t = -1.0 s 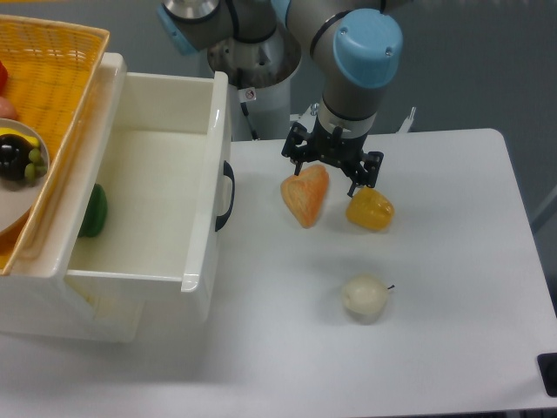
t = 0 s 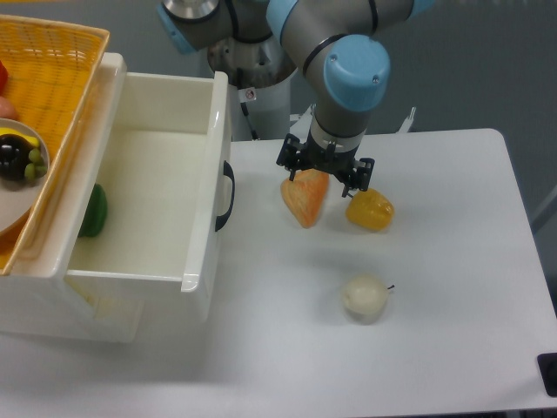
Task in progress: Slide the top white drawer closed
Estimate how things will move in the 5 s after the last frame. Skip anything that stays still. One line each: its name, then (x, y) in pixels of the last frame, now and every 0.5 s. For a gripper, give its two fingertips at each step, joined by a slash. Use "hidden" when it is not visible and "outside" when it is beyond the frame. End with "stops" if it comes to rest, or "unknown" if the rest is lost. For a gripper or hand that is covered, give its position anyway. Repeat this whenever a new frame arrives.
white drawer with black handle: (148, 192) (148, 192) (148, 192) (148, 192) (148, 192) (142, 192) (125, 192) (106, 192) (88, 191) (70, 190) (55, 190)
gripper: (340, 191)/(292, 177) (345, 201)/(296, 195) (329, 220)/(282, 212) (313, 224)/(266, 217) (300, 226)/(253, 219) (293, 227)/(246, 218) (282, 228)/(235, 219) (262, 229)/(214, 220) (243, 228)/(196, 216) (225, 228)/(178, 214) (212, 226)/(166, 211)

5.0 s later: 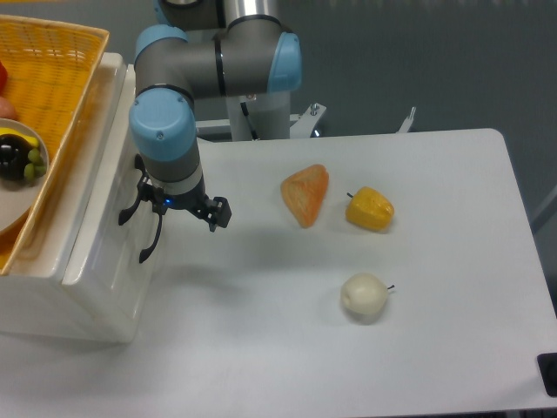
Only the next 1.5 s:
gripper: (212, 226)/(166, 211) (211, 224)/(165, 209) (212, 225)/(166, 209) (282, 227)/(234, 214)

